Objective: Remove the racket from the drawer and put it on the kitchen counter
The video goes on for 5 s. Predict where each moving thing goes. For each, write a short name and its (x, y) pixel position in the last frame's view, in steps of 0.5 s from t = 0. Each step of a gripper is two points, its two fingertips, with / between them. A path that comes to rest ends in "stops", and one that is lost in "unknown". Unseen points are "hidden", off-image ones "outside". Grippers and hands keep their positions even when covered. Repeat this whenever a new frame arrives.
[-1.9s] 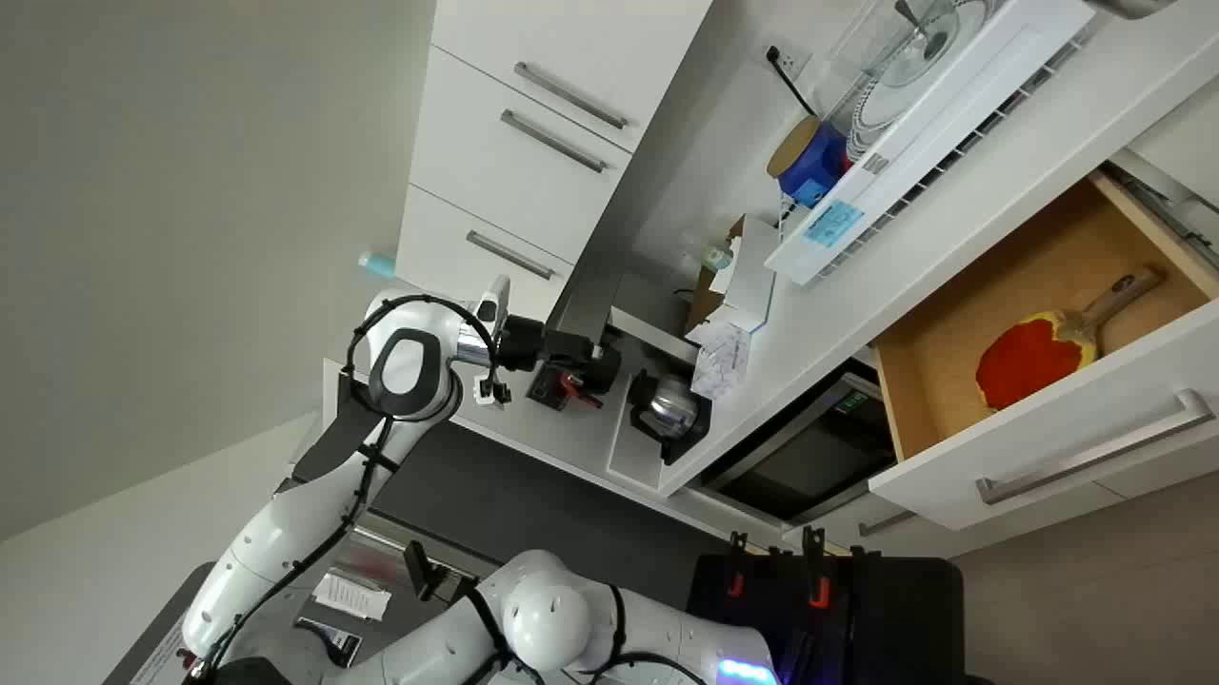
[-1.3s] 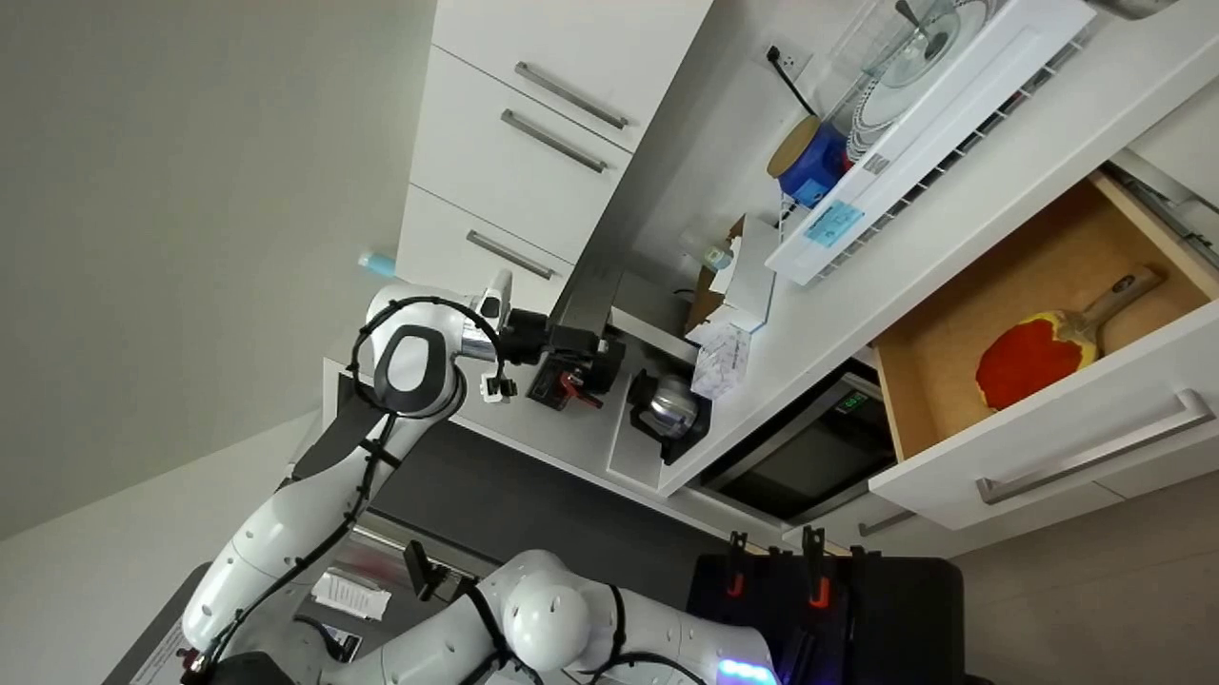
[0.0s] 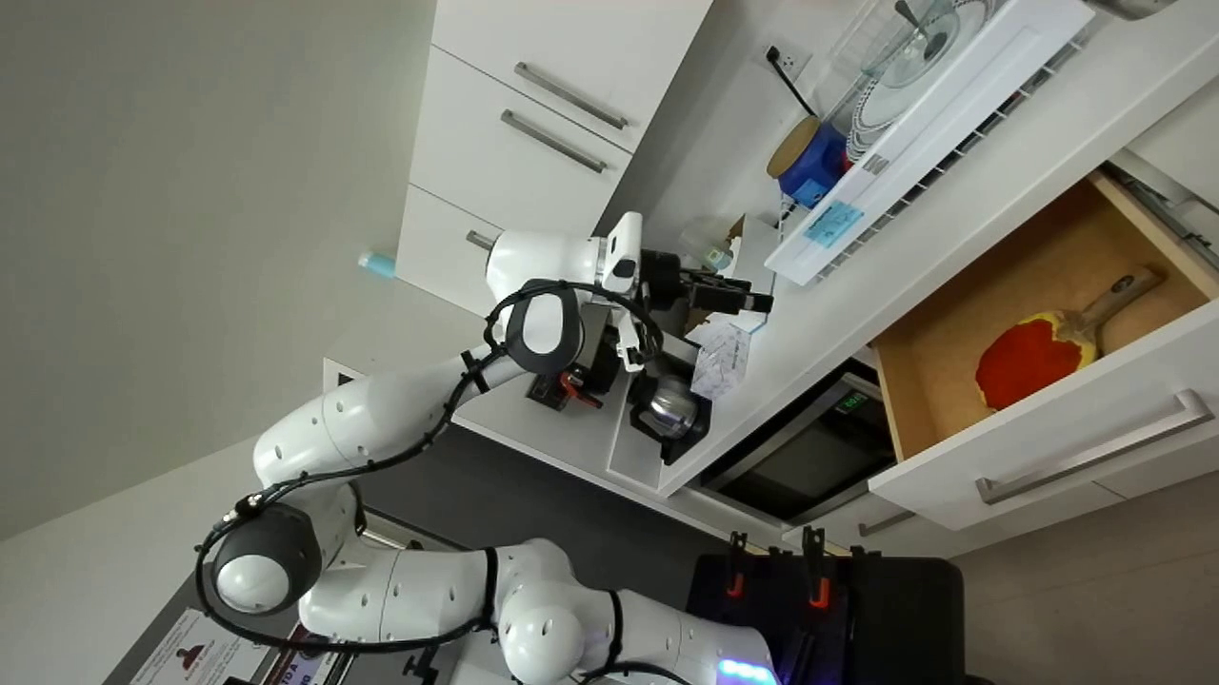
gripper: (771, 301)/(749, 289) (819, 302)/(799, 278) (914, 318)/(888, 284) (975, 331)/(946, 294) (984, 323)/(956, 286) (1037, 319)/(1007, 282) (1110, 325)/(1065, 293) (1144, 317)/(1091, 284) (1119, 317)/(1079, 283) (1109, 317)/(1074, 285) (1120, 334)/(1087, 303)

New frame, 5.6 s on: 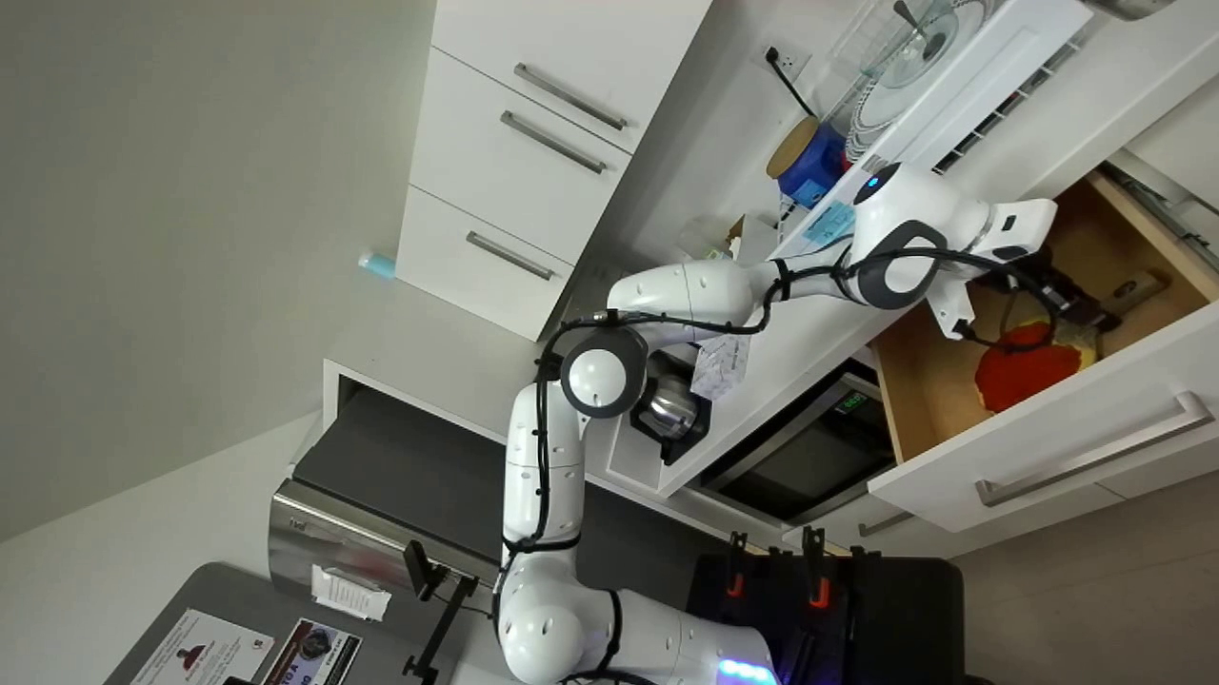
red table tennis racket: (1055, 350) (1056, 339) (1036, 318) (1006, 321) (979, 323) (948, 318) (908, 308) (869, 298) (832, 289) (812, 288) (823, 301)
gripper: (1112, 323)/(1099, 311) (1113, 309)/(1101, 296) (1073, 283)/(1063, 271) (1030, 289)/(1021, 277) (996, 292)/(990, 279) (971, 296)/(965, 283) (933, 291)/(928, 277) (887, 272)/(882, 257) (845, 265)/(841, 250) (831, 277)/(827, 263) (844, 294)/(840, 282)

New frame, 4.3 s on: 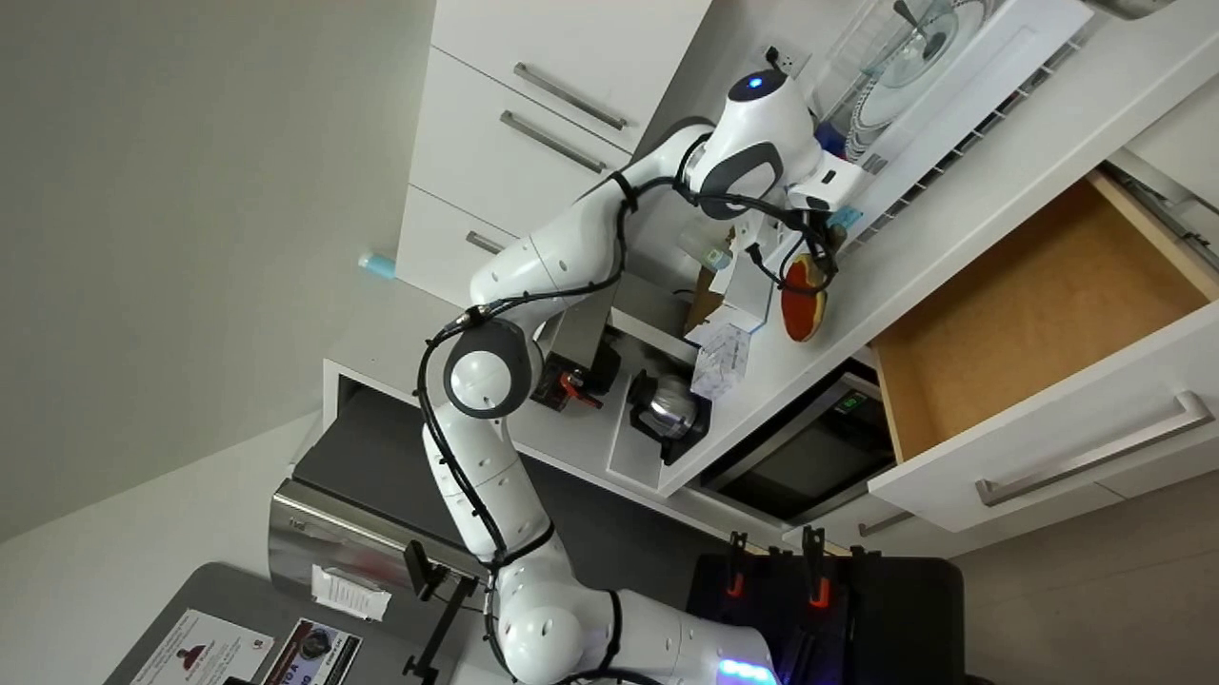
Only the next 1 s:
red table tennis racket: (808, 284) (819, 297) (831, 310)
gripper: (833, 271)/(828, 258) (838, 289)/(834, 276) (855, 299)/(851, 286)

